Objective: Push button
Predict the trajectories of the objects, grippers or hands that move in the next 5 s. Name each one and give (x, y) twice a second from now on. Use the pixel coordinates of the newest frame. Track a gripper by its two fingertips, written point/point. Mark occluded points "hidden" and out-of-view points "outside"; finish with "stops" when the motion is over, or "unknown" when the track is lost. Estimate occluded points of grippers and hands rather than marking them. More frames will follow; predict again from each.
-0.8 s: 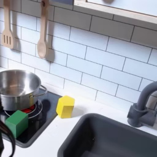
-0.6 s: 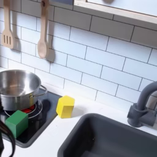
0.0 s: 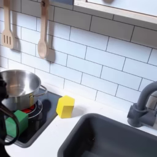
black robot gripper: outside outside outside (1, 95)/(0, 95) (2, 76)/(0, 76) (2, 52)/(0, 52) (3, 29)/(1, 29) (4, 13)/(1, 13) (4, 8)/(1, 8) outside outside

